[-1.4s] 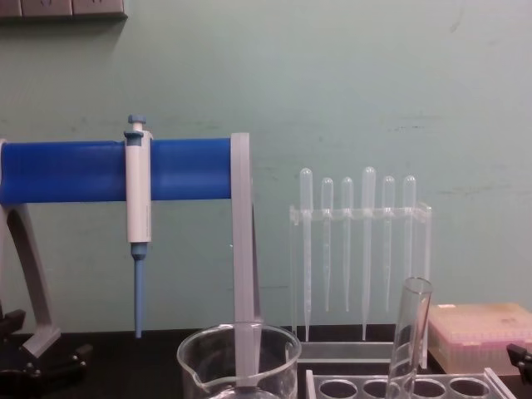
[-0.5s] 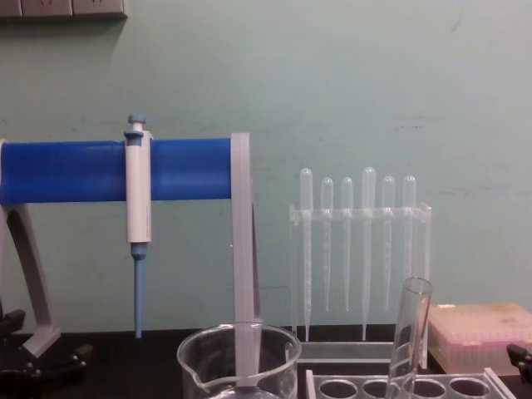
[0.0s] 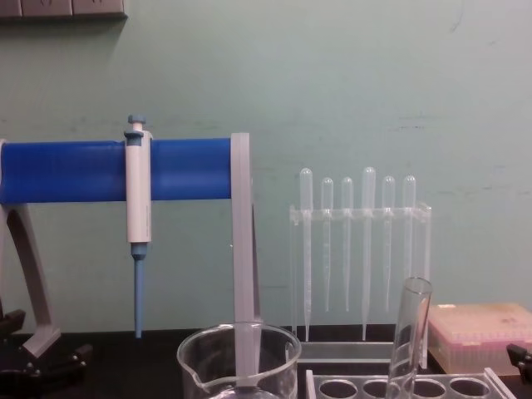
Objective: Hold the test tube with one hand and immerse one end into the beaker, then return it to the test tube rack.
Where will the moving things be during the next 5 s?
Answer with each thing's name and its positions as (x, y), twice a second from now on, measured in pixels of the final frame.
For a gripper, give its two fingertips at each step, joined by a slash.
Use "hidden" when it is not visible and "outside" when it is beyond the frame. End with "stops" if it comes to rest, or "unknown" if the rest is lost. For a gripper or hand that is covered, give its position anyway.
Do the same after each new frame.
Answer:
robot's right gripper: (517, 354)/outside (507, 335)/outside (512, 309)/outside (521, 356)/outside outside/(494, 339) outside/(446, 331) (406, 386)/(420, 319) (384, 385)/(403, 320) (383, 382)/(401, 320) (386, 365)/(397, 332) (393, 355)/(397, 339)

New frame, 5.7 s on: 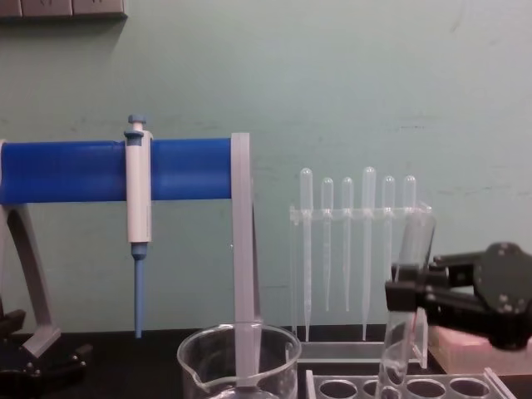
glass test tube with clear liquid: (402, 321) (405, 283) (407, 259) (402, 247) stops
robot's right gripper: (393, 296)/(398, 282) (398, 245)/(403, 234) (399, 223)/(405, 213) (394, 207)/(400, 198) stops

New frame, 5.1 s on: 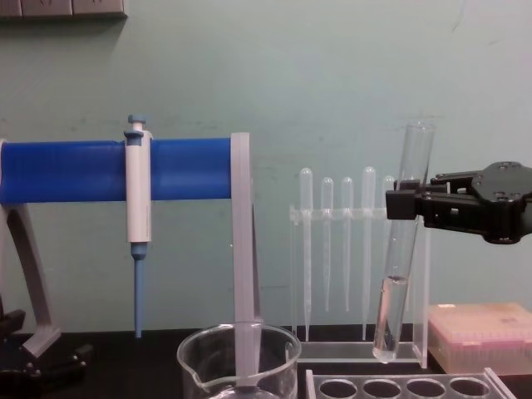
glass test tube with clear liquid: (402, 244) (402, 244) (402, 244) (385, 232) (343, 201) (300, 171) (260, 195) (247, 258) (248, 310) (249, 334) (249, 350)
robot's right gripper: (395, 207)/(400, 198) (394, 207)/(400, 198) (395, 207)/(400, 198) (395, 207)/(400, 198) (379, 197)/(385, 188) (299, 132)/(306, 125) (243, 151)/(251, 143) (235, 227)/(244, 217) (233, 283)/(242, 272) (237, 308)/(246, 297) (236, 321)/(245, 309)

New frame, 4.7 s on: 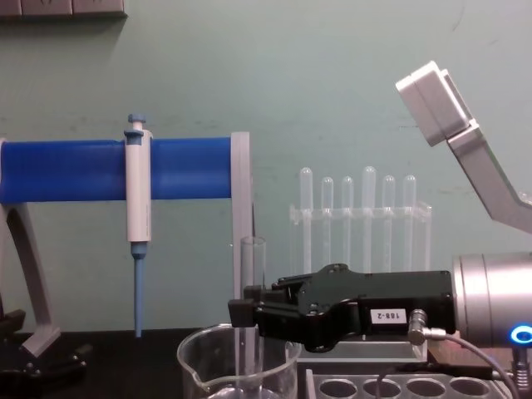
glass test tube with clear liquid: (250, 343) (249, 353) stops
robot's right gripper: (238, 313)/(247, 301) (236, 328)/(245, 316) stops

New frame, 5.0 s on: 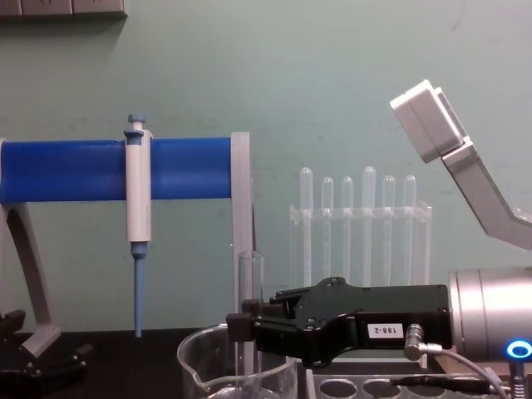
glass test tube with clear liquid: (249, 354) (250, 329) (252, 303) (272, 264) (318, 204) (382, 211) (424, 258) (420, 290) (419, 314) (411, 346) (408, 362)
robot's right gripper: (236, 327)/(245, 315) (236, 327)/(245, 315) (239, 286)/(248, 276) (249, 210)/(258, 202) (294, 145)/(302, 139) (399, 166)/(404, 158) (416, 221)/(419, 212) (414, 253)/(418, 243) (412, 285)/(416, 273) (403, 320)/(408, 307) (400, 338)/(404, 324)

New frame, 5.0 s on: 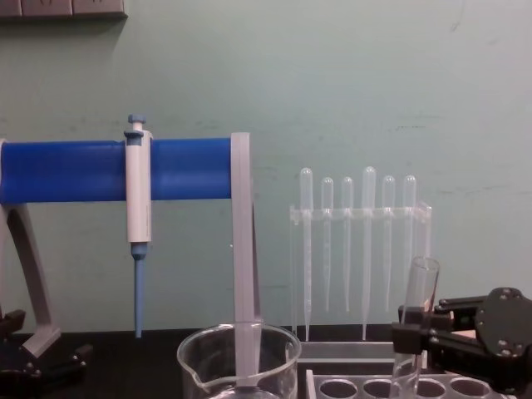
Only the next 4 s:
glass test tube with clear liquid: (408, 362) (409, 374) (408, 378) stops
robot's right gripper: (400, 338)/(404, 324) (398, 338)/(404, 320) (391, 342)/(408, 298) (418, 220)/(441, 179) (483, 180)/outside outside stops

